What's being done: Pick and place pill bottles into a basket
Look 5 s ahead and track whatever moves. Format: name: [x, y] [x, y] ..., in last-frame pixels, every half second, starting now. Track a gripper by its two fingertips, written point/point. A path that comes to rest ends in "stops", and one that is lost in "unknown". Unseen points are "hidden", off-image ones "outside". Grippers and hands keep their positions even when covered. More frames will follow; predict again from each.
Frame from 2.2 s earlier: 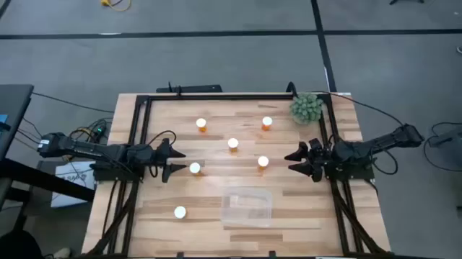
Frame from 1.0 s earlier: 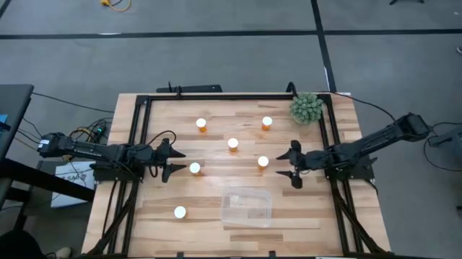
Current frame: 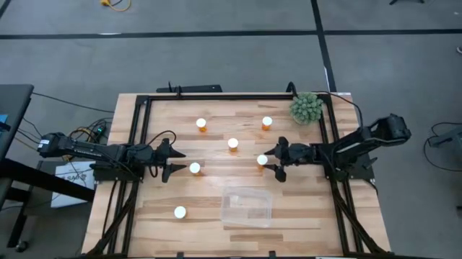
orange pill bottle with white cap: [262, 162] [261, 162] [261, 162] [260, 163] [258, 162] [262, 183] [260, 189] [259, 195] [258, 200] [260, 203] [263, 204]
robot's right gripper: [262, 166]/[263, 154] [259, 165]/[260, 154] [259, 169]/[259, 158] [256, 167]/[256, 158] [255, 167]/[254, 158] [261, 191]/[258, 181] [259, 203]/[255, 193] [256, 204]/[253, 195] [257, 205]/[254, 196] [259, 210]/[255, 200] [260, 211]/[254, 199]

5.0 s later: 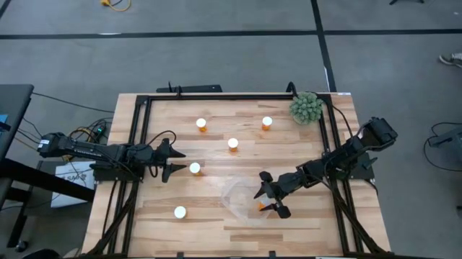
orange pill bottle with white cap: [266, 124] [266, 124] [266, 124] [266, 124] [266, 124] [266, 124] [266, 124] [266, 123] [265, 123] [259, 125] [249, 140]
robot's right gripper: [260, 211]/[254, 199] [250, 215]/[244, 203] [232, 176]/[231, 164] [234, 148]/[237, 138] [253, 141]/[258, 132] [269, 138]/[276, 132] [266, 133]/[274, 127] [263, 127]/[270, 121] [261, 123]/[267, 118] [257, 127]/[263, 121] [238, 133]/[242, 126]

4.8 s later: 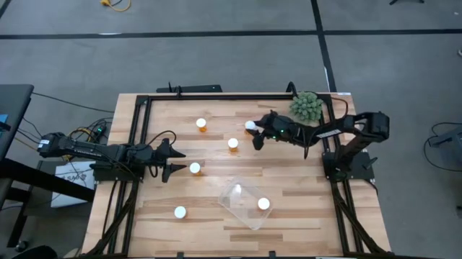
orange pill bottle with white cap: [250, 128] [248, 157] [247, 186] [249, 189] [252, 193] [254, 196] stops
robot's right gripper: [246, 130]/[250, 123] [234, 146]/[235, 137] [248, 190]/[246, 179] [256, 201]/[253, 189] [254, 195]/[252, 185] [254, 200]/[252, 190] [255, 201]/[252, 189] [252, 199]/[250, 187] [239, 168]/[240, 156] [239, 151]/[241, 141] [231, 146]/[234, 137]

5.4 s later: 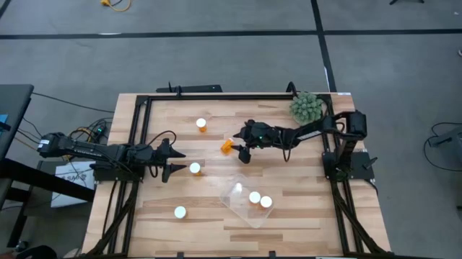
robot's right gripper: [230, 146]/[233, 137] [221, 143]/[226, 138] [217, 141]/[223, 143] [221, 140]/[228, 144] [220, 147]/[227, 153] [218, 149]/[226, 154] [224, 152]/[233, 156] [231, 147]/[240, 152] [228, 139]/[237, 143] stops

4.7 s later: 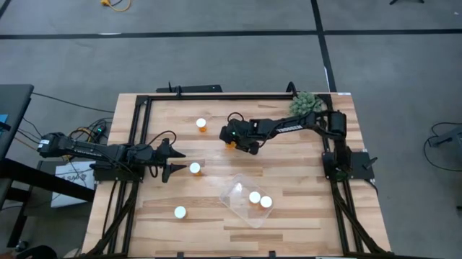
orange pill bottle with white cap: [232, 142] [235, 139] hidden [245, 131] [245, 131] [244, 132] [242, 133] [239, 134] [231, 128] [221, 120] [218, 116]
robot's right gripper: [226, 143]/[235, 147] [228, 141]/[237, 144] [232, 146]/[241, 146] [240, 134]/[249, 132] [240, 129]/[250, 126] [239, 131]/[249, 128] [237, 129]/[246, 127] [232, 140]/[241, 137] [233, 139]/[239, 137] [218, 127]/[223, 123] [217, 124]/[223, 118]

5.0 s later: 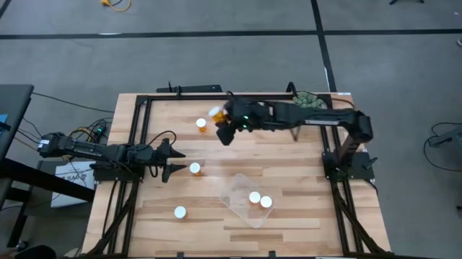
orange pill bottle with white cap: [218, 116] [242, 135] [264, 168] [257, 183] [243, 189] [240, 185] hidden [241, 201] stops
robot's right gripper: [217, 124]/[223, 118] [239, 143]/[245, 135] [259, 174]/[265, 166] [252, 188]/[257, 181] [237, 192]/[242, 185] [235, 189]/[240, 182] [231, 188]/[236, 179] [230, 187]/[236, 178] [225, 174]/[230, 163] [259, 164]/[263, 153] [292, 183]/[290, 171]

